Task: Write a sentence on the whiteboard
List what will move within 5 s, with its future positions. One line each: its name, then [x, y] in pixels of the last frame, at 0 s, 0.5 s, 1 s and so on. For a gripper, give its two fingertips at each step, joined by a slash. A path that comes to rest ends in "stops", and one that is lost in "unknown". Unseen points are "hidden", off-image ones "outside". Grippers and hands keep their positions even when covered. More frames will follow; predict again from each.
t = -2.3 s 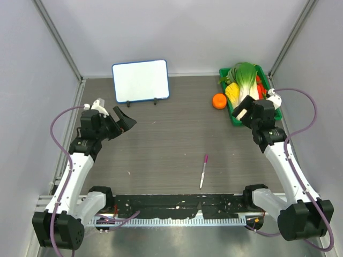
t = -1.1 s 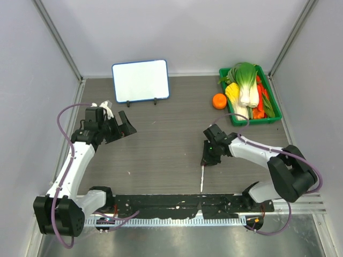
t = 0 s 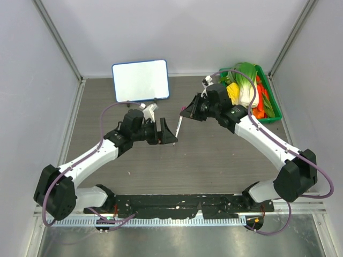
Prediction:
white marker with magenta cap: [179, 126] [180, 125] [180, 124] [180, 121] [180, 119] [181, 121] [181, 123] [181, 124] [180, 126] [189, 121] [197, 118]
robot's left gripper: [166, 140]/[177, 139] [177, 138]/[179, 138] [177, 136]/[178, 136] [174, 131]/[174, 131] [176, 134]/[176, 134] [176, 136]/[176, 136] [177, 138]/[177, 138] [176, 139]/[176, 139] [175, 141]/[175, 141] [166, 134]/[177, 138] [143, 125]/[159, 122]
robot's right gripper: [183, 114]/[183, 115] [184, 114]/[185, 114] [180, 114]/[189, 117] [179, 121]/[186, 121] [178, 120]/[181, 120] [179, 124]/[180, 124] [177, 127]/[177, 127] [176, 128]/[176, 127] [175, 128]/[176, 128] [180, 124]/[181, 124] [194, 121]/[195, 121]

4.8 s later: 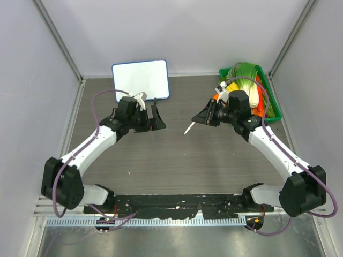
white marker with magenta cap: [197, 117] [198, 120] [199, 123] [199, 124] [199, 126] [200, 127] [201, 129] [203, 129] [205, 130] stops
blue-framed whiteboard: [140, 81] [140, 81] [140, 81] [140, 81] [140, 82] [141, 91] [155, 111] [167, 126] [176, 139] [179, 145] [179, 146]
robot's left gripper: [150, 128]/[165, 126] [132, 115]/[150, 113] [121, 114]/[137, 111] [124, 108]/[135, 107] [128, 106]/[129, 106] [129, 117]/[131, 117] [141, 138]/[143, 138] [155, 154]/[157, 154] [161, 168]/[164, 168] [162, 175]/[169, 174] [160, 172]/[179, 170]
robot's right gripper: [193, 120]/[194, 120] [195, 123]/[196, 124] [195, 124]/[197, 125] [196, 126]/[197, 127] [196, 128]/[197, 129] [196, 129]/[197, 130] [198, 131]/[199, 132] [199, 131]/[201, 131] [201, 132]/[203, 132] stops

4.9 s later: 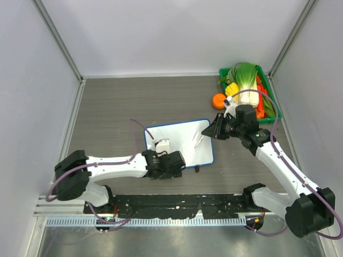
white marker with magenta cap: [207, 131] [207, 124] [209, 123] [213, 128] [215, 129] [213, 127] [209, 126] [199, 127] [189, 129] stops
robot's left gripper: [160, 175]/[178, 173] [160, 151]/[179, 151] [164, 157]/[180, 159] [161, 151]/[178, 154] [154, 145]/[172, 148] [133, 137]/[150, 135] [133, 138]/[143, 130] [139, 136]/[148, 131] [144, 143]/[153, 139] [145, 142]/[153, 140] [151, 143]/[157, 143]
robot's right gripper: [203, 133]/[205, 133] [203, 124]/[205, 124] [205, 123]/[207, 123] [209, 125]/[211, 125] [211, 128]/[212, 128] [210, 126]/[211, 126] [204, 127]/[206, 127] [195, 128]/[196, 128] [185, 130]/[186, 129] stops

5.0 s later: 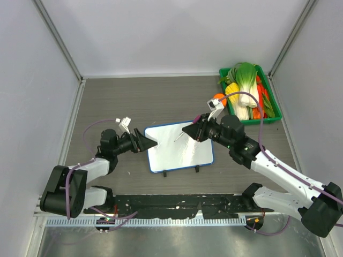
white marker with magenta cap: [188, 128] [184, 126] [179, 127] [175, 126] [174, 124] [173, 123] [174, 124] [174, 124] [175, 124] [175, 122] [174, 122]
robot's right gripper: [184, 129]/[185, 128] [181, 127]/[182, 127] [175, 128]/[176, 127] [172, 125]/[174, 125] [171, 124]/[173, 123] [170, 122]/[172, 122] [170, 123]/[172, 123] [171, 128]/[173, 127] [171, 130]/[173, 130] [171, 120]/[173, 120] [170, 121]/[172, 121]

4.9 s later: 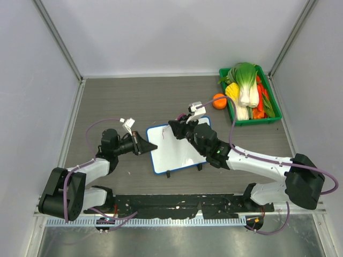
white marker with magenta cap: [174, 122] [174, 122] [174, 122] [175, 123] [176, 124] [174, 126] [176, 128] [176, 129] [175, 128] [182, 120] [180, 123]
robot's right gripper: [170, 121]/[172, 121] [170, 122]/[172, 121] [171, 121]/[173, 121] [174, 122]/[176, 122] [173, 124]/[174, 124] [171, 125]/[173, 125] [175, 127]/[176, 127] [173, 129]/[174, 128] [171, 129]/[173, 128] [177, 120]/[179, 119] [177, 122]/[178, 121]

